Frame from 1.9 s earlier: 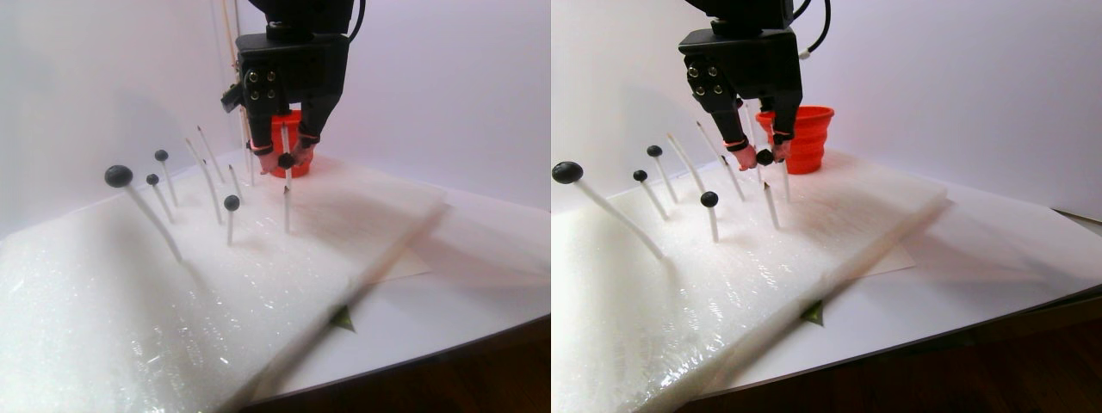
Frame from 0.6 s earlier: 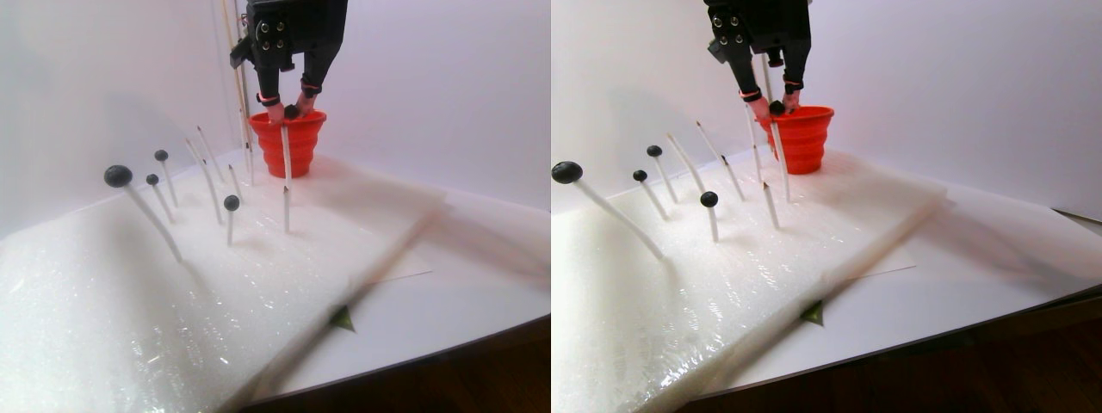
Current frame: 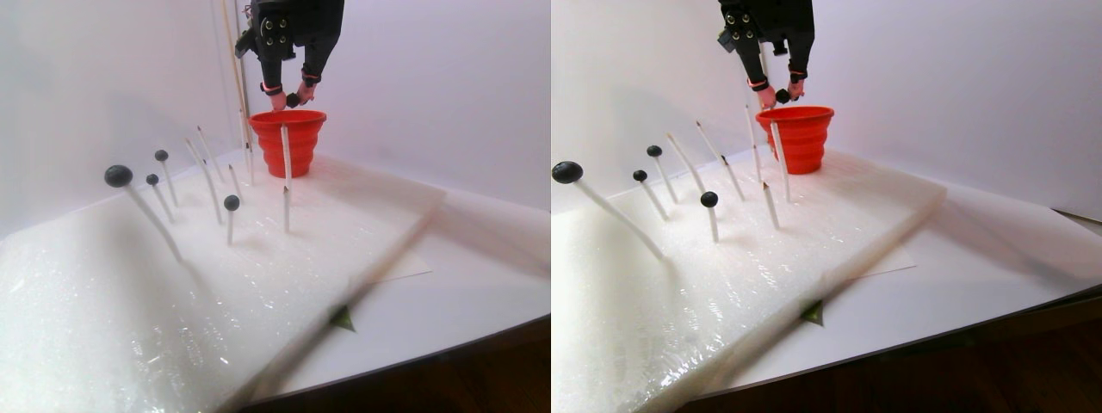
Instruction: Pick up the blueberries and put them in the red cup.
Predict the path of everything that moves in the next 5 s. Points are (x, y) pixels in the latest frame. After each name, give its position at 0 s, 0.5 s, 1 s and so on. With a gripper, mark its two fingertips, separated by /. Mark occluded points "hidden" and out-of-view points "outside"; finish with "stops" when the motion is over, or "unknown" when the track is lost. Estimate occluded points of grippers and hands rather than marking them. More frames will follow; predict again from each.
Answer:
black gripper with pink fingertips: (279, 107)/(303, 102) (277, 103)/(300, 100) (275, 107)/(298, 102) (272, 107)/(294, 103) (269, 108)/(294, 103) (260, 105)/(288, 100) (253, 100)/(281, 95) (246, 94)/(276, 89) (239, 89)/(273, 85) (232, 95)/(269, 92) (226, 103)/(266, 101)

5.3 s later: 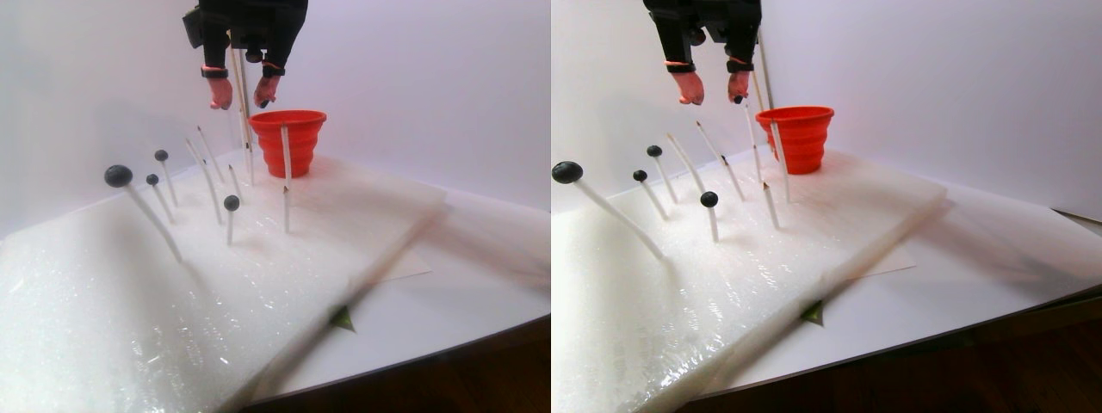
black gripper with pink fingertips: (222, 108)/(263, 107) (218, 124)/(261, 121) (217, 148)/(259, 145) (217, 167)/(257, 163) (214, 186)/(257, 182) (208, 189)/(250, 186) (210, 198)/(250, 194) (208, 205)/(249, 202) (209, 209)/(248, 206) (215, 211)/(248, 207) (218, 212)/(248, 208)

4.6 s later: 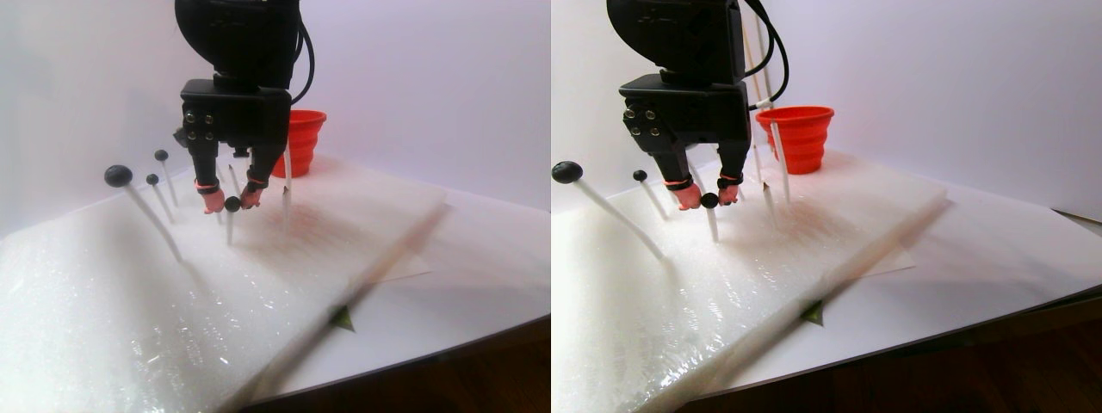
blueberry: (232, 203) (234, 203) (234, 186) (243, 170) (253, 149) (263, 131) (269, 114) (274, 100) (281, 105) (284, 105) hidden
black gripper with pink fingertips: (215, 212)/(248, 208) (219, 212)/(248, 208) (219, 193)/(248, 189) (228, 178)/(257, 174) (238, 156)/(266, 153) (249, 138)/(275, 134) (256, 120)/(280, 116) (262, 107)/(284, 102) (268, 110)/(291, 107) stops

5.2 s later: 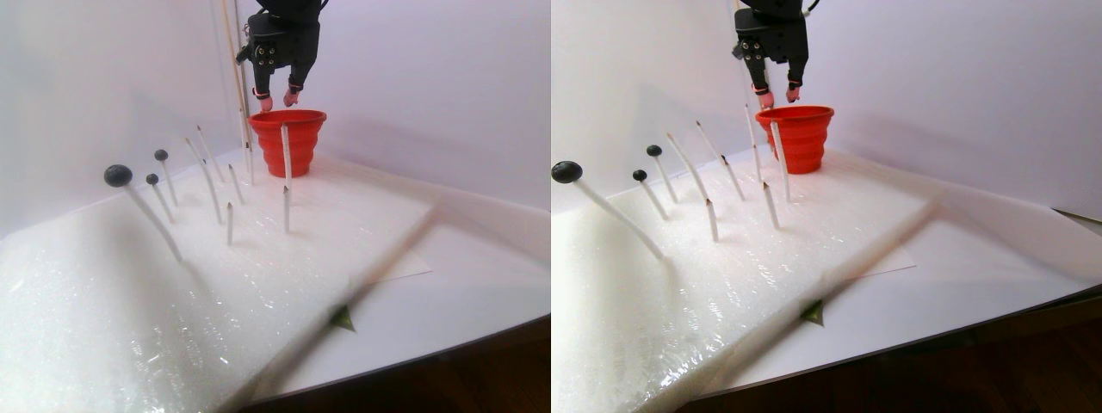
black gripper with pink fingertips: (265, 110)/(293, 105) (251, 103)/(279, 98) (241, 98)/(269, 94) (227, 96)/(256, 93) (209, 99)/(239, 96) (190, 102)/(222, 100) (172, 107)/(206, 106) (155, 119)/(191, 117) (148, 136)/(182, 134) (146, 146)/(181, 144) (144, 153)/(178, 149)

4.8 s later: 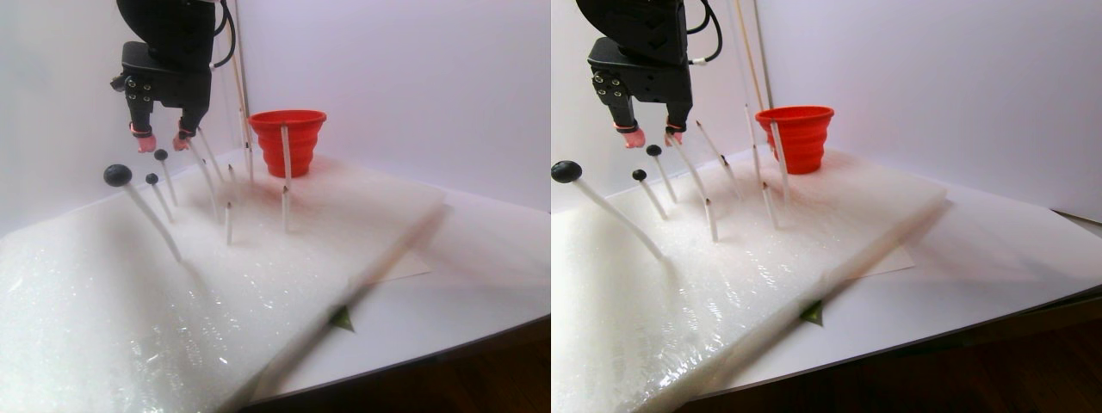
blueberry: (162, 155) (160, 155) (157, 155) (157, 155) (159, 154) (161, 151) (163, 148) (169, 142) (181, 130) (194, 116) (209, 105)
black gripper with pink fingertips: (146, 151)/(181, 148) (140, 155)/(174, 151) (138, 158)/(172, 156) (141, 161)/(173, 157) (145, 162)/(174, 157) (147, 159)/(175, 154) (149, 155)/(177, 151) (155, 149)/(182, 146) (168, 138)/(195, 135) (180, 125)/(208, 123) (196, 114)/(223, 110)

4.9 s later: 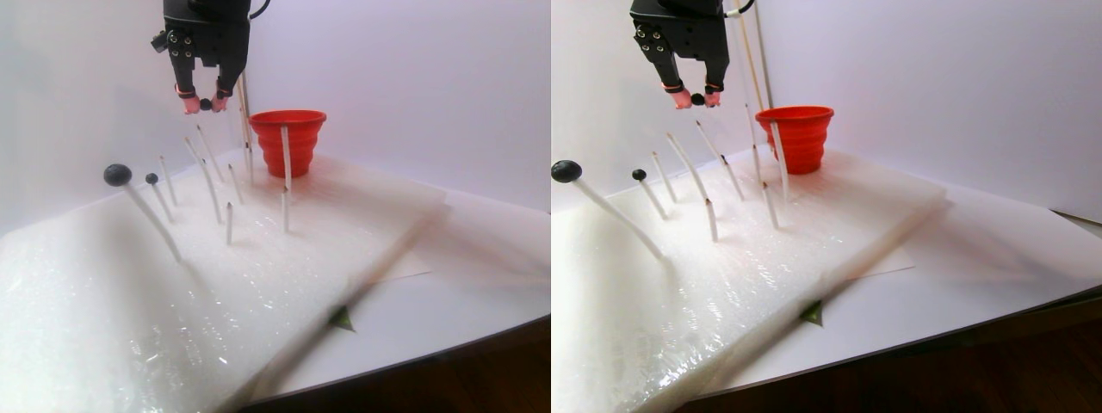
blueberry: (205, 105) (227, 106) (250, 100) (266, 102) (278, 103) hidden hidden hidden hidden hidden hidden
black gripper with pink fingertips: (191, 114)/(219, 110) (214, 115)/(241, 111) (238, 109)/(263, 105) (254, 111)/(278, 106) (266, 110)/(289, 107) (263, 110)/(288, 107) (257, 110)/(283, 107) (249, 109)/(277, 105) (237, 105)/(265, 102) (220, 103)/(252, 101) (201, 107)/(235, 105)

